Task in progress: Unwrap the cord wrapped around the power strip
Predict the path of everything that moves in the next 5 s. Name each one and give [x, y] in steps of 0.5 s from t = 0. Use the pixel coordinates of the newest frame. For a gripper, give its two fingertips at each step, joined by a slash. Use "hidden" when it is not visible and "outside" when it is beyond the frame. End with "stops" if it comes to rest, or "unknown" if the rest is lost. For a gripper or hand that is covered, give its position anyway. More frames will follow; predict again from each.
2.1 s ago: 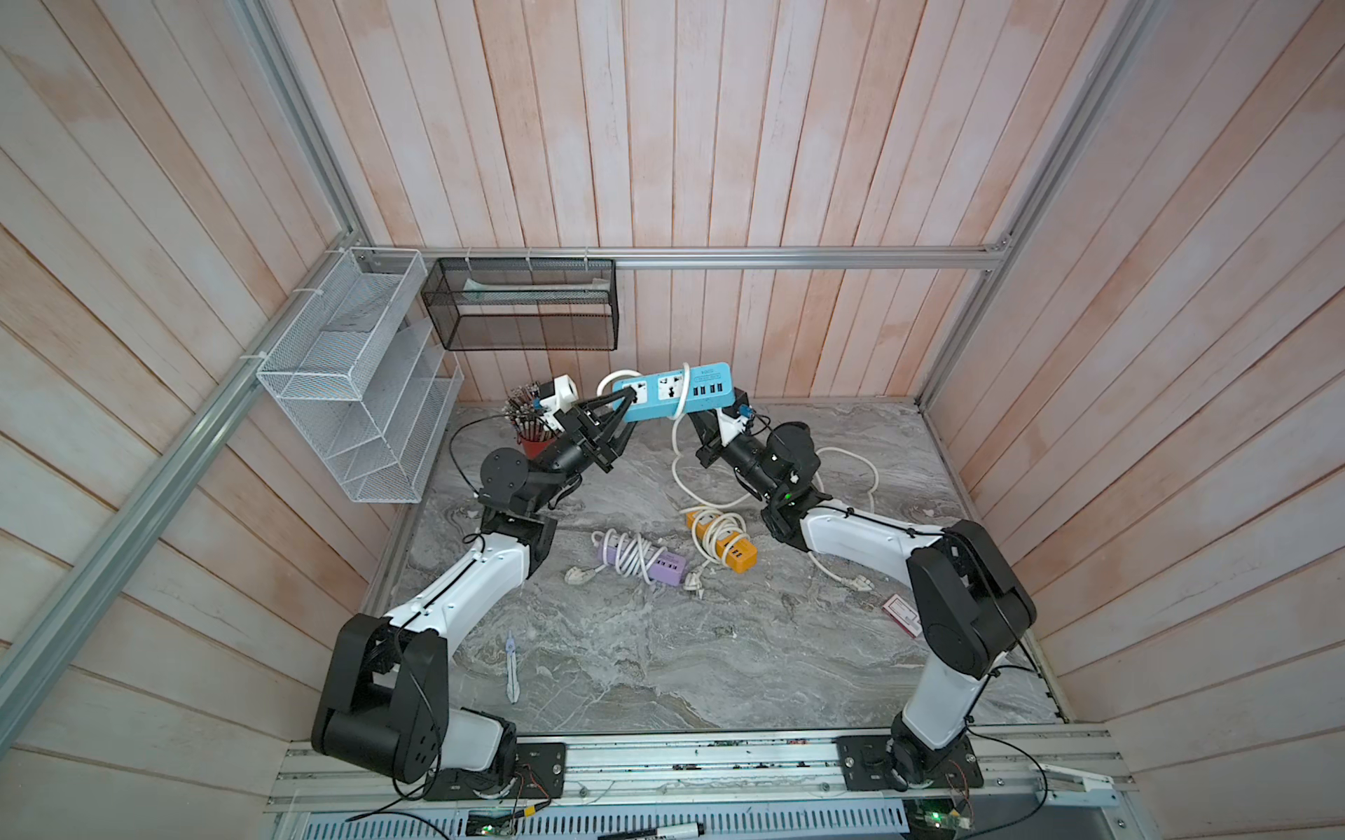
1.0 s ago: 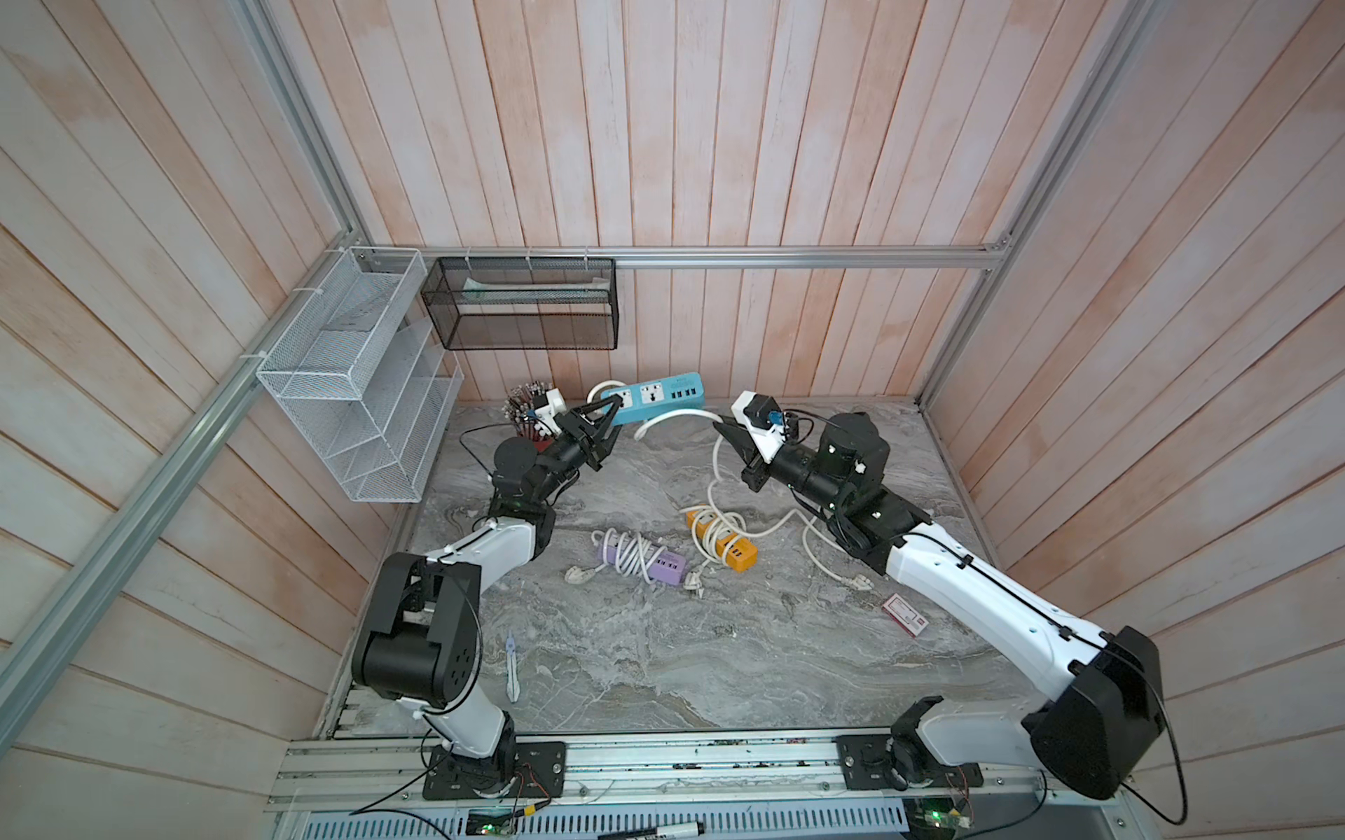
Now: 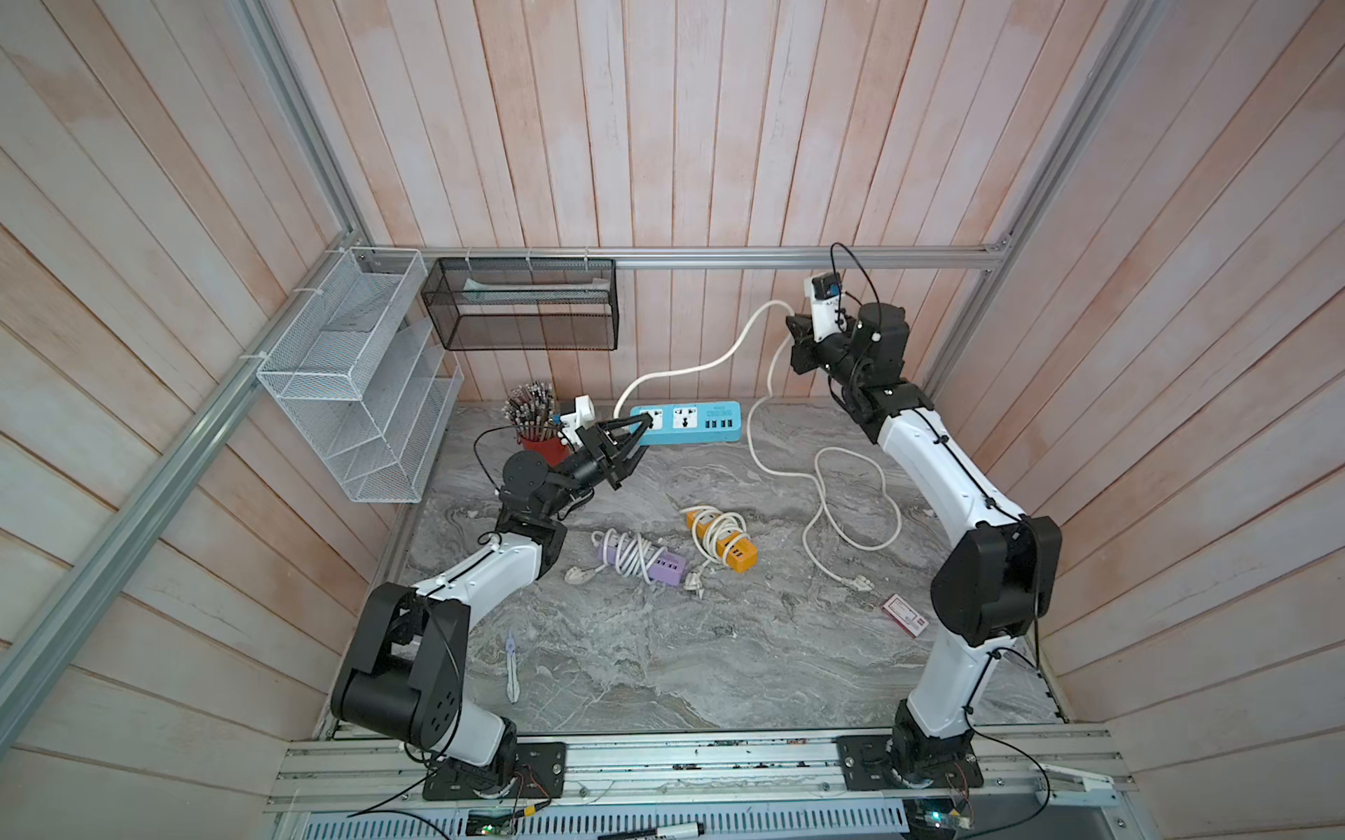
blue power strip with white cord: [685, 422] [704, 454] [708, 435] [698, 424] [698, 423] [701, 423] [704, 422] [708, 421] [731, 424] [771, 435] [707, 436]
robot's left gripper: [653, 428]/[650, 417] [674, 455]/[673, 444] [678, 439]/[677, 429] [671, 428]/[669, 417] [671, 427]/[668, 417] [675, 427]/[673, 417] [675, 424]/[673, 415] [679, 432]/[671, 403] [655, 424]/[659, 396] stops
robot's right gripper: [788, 319]/[790, 318] [749, 316]/[789, 302] [782, 393]/[825, 392] [766, 428]/[783, 441] [742, 413]/[748, 426] [737, 415]/[742, 428] [735, 416]/[736, 422] [737, 416]/[739, 422] [761, 418]/[767, 424] [785, 420]/[797, 425] [725, 421]/[733, 428]

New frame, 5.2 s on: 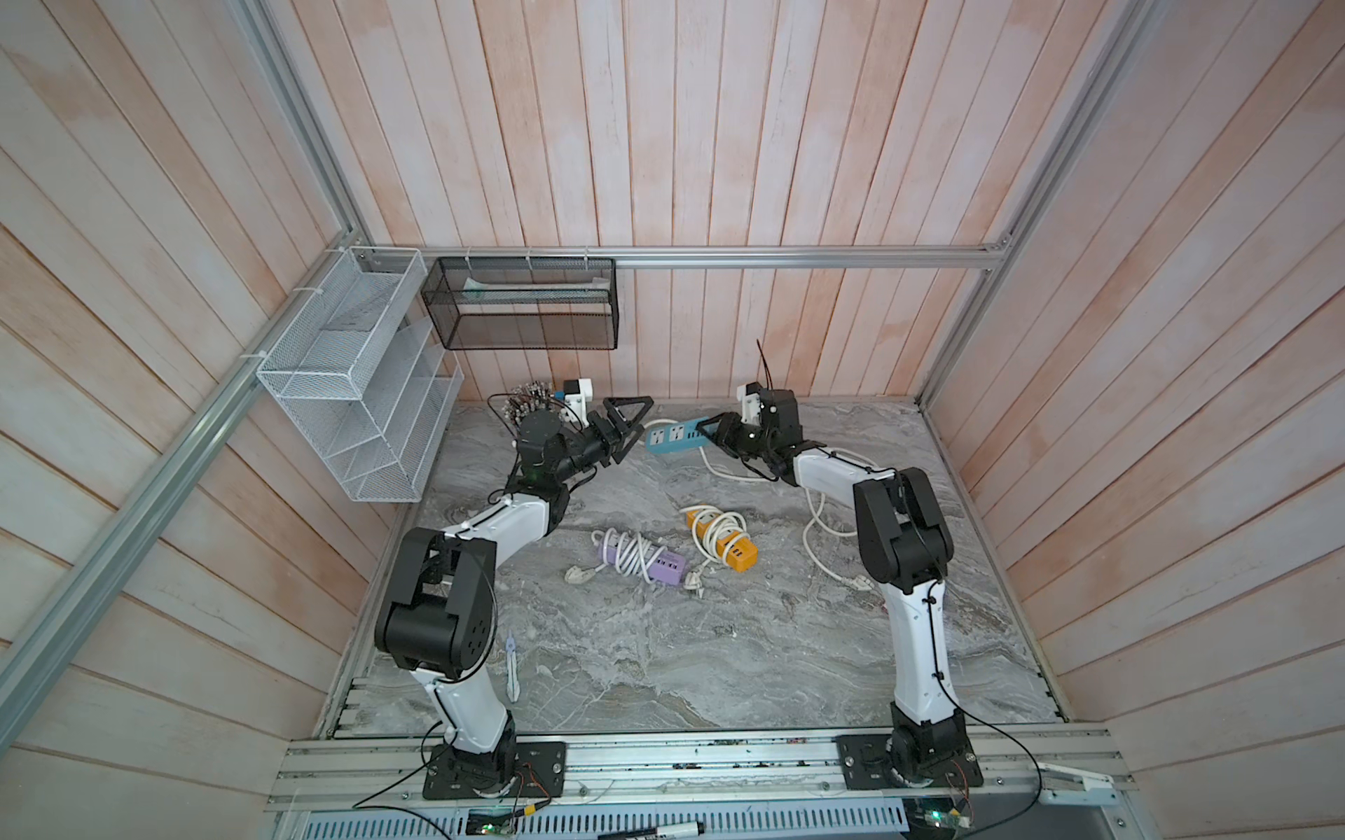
robot's left gripper: [643, 427]/[652, 401] [636, 430]/[643, 404] [627, 429]/[634, 403] [626, 427]/[632, 401] [627, 431]/[633, 405] [627, 431]/[632, 405] [626, 432]/[631, 406] [615, 434]/[621, 408] [608, 440]/[620, 420] [574, 436]/[615, 432] [569, 452]/[616, 450]
robot's right gripper: [697, 425]/[706, 433] [685, 454]/[707, 466] [739, 461]/[762, 471] [767, 472]/[786, 487] [773, 418]/[775, 420] [795, 420]/[797, 421] [796, 449]/[820, 466] [781, 438]/[812, 448] [752, 538]/[774, 556] [739, 541]/[757, 561] [743, 550]/[756, 573]

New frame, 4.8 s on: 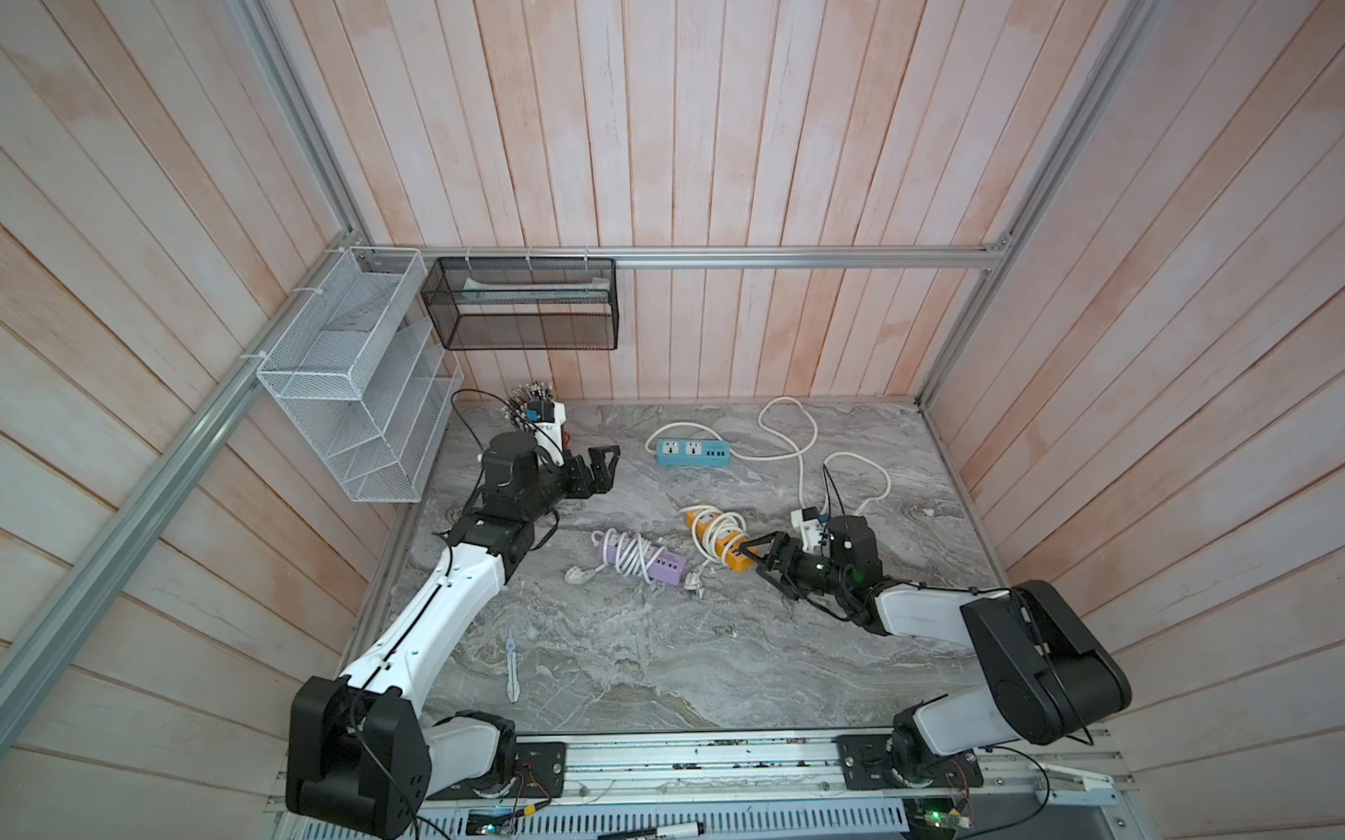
orange power strip with white cord: [721, 538] [721, 538] [717, 535] [712, 529] [712, 517] [702, 487] [700, 477] [693, 477] stops
robot's left gripper: [572, 453]/[618, 451] [567, 451]/[615, 449] [568, 451]/[615, 449] [568, 452]/[615, 450] [566, 450]/[613, 448] [553, 448]/[591, 439] [591, 457]/[608, 442] [627, 467]/[636, 452] [644, 462]/[651, 448] [665, 463]/[670, 449] [668, 460]/[671, 447]
robot's right gripper: [741, 547]/[757, 569] [743, 548]/[752, 572] [727, 540]/[733, 564] [728, 541]/[730, 551] [732, 535]/[734, 544] [723, 503]/[725, 510] [725, 492]/[724, 499] [722, 488]/[720, 496] [713, 486]/[711, 494] stops

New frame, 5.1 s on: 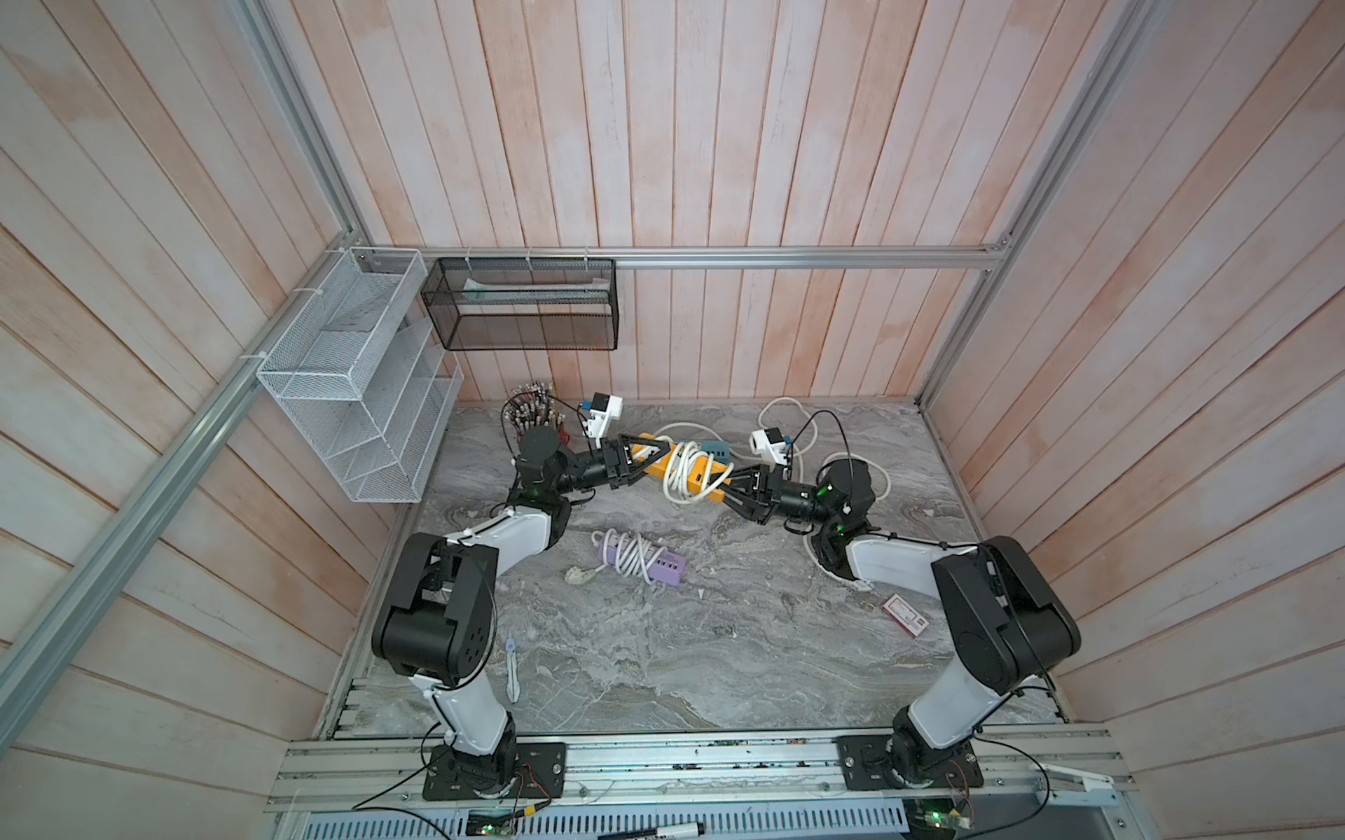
orange power strip with white cord: [687, 470] [689, 468] [691, 472] [689, 479] [700, 481] [698, 453] [699, 444] [698, 440] [696, 436] [691, 425] [689, 422]
robot's left gripper: [668, 457]/[670, 449] [669, 455]/[670, 449] [672, 460]/[672, 454] [671, 469]/[672, 462] [678, 469]/[677, 462] [678, 441]/[676, 433] [680, 432]/[677, 423] [680, 431]/[678, 420] [680, 427]/[677, 416] [673, 416]/[669, 406] [669, 410]/[664, 399]
robot's right gripper: [710, 480]/[708, 487] [713, 479]/[710, 485] [710, 475]/[709, 487] [725, 466]/[738, 477] [760, 456]/[782, 465] [761, 470]/[772, 482] [740, 456]/[750, 459] [721, 463]/[736, 450] [703, 464]/[718, 446] [690, 446]/[704, 428] [683, 449]/[696, 432]

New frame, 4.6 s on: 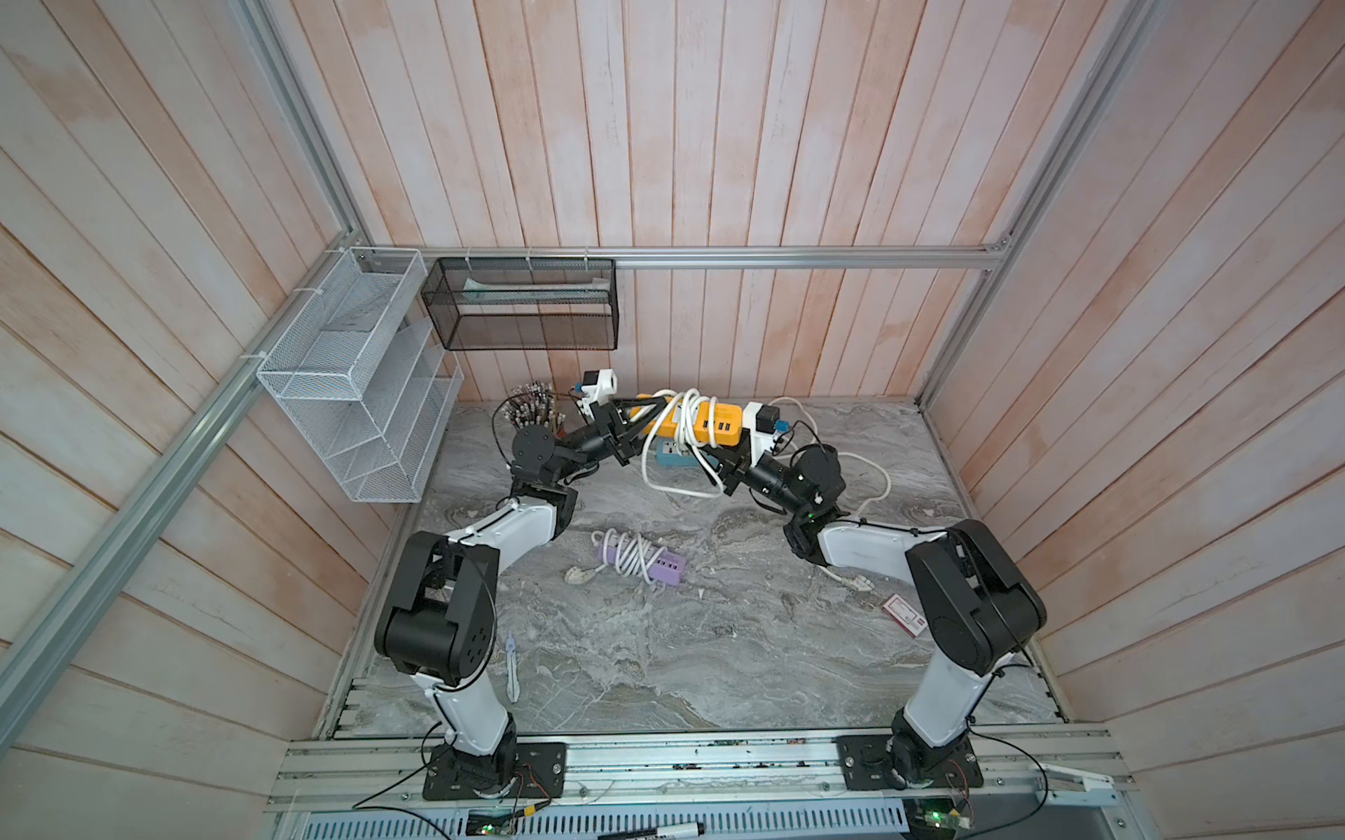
orange power strip with white cord: [689, 422] [689, 422] [698, 417] [705, 417] [711, 421] [710, 429] [711, 445] [721, 475] [693, 427] [676, 395] [672, 385]
robot's left gripper: [672, 414]/[667, 403] [671, 412]/[666, 401] [680, 406]/[674, 396] [686, 407]/[680, 396] [691, 410]/[686, 399] [692, 410]/[686, 399] [692, 441]/[687, 429] [702, 465]/[700, 454] [676, 424]/[672, 413] [652, 388]/[647, 378] [650, 383]/[645, 372]
robot's right gripper: [686, 444]/[700, 426] [688, 463]/[700, 447] [711, 463]/[723, 447] [700, 448]/[712, 431] [691, 436]/[698, 425] [707, 431]/[714, 421] [740, 409]/[748, 400] [736, 396]/[745, 386] [751, 416]/[762, 402] [743, 493]/[751, 484] [732, 528]/[751, 517]

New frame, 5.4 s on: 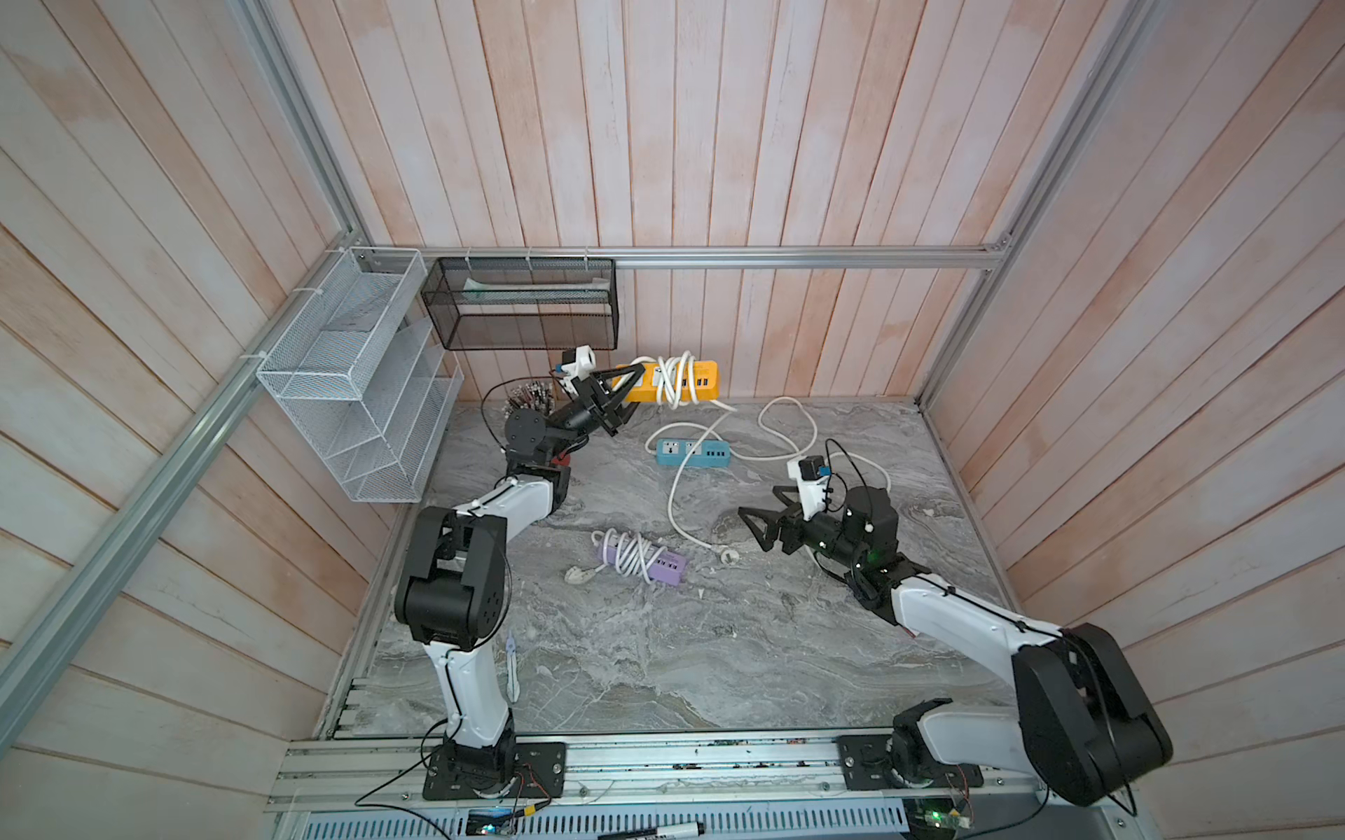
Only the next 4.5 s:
orange power strip with white cord: [672, 380] [670, 397] [678, 403] [686, 409] [687, 412] [691, 418] [687, 428] [687, 449] [683, 428] [681, 412]
robot's left gripper: [649, 379]/[643, 368] [649, 396]/[643, 384] [653, 400]/[648, 388] [663, 406]/[658, 394] [666, 407]/[661, 395] [669, 414]/[664, 402] [668, 424]/[663, 412] [667, 447]/[662, 435] [664, 423]/[658, 412] [657, 409]/[651, 398]
robot's right gripper: [740, 510]/[773, 490] [746, 475]/[783, 450] [732, 462]/[770, 429] [716, 449]/[747, 415] [711, 448]/[730, 426] [718, 432]/[720, 430] [723, 431]/[726, 428] [740, 413]/[742, 411] [706, 458]/[707, 454] [688, 498]/[690, 495]

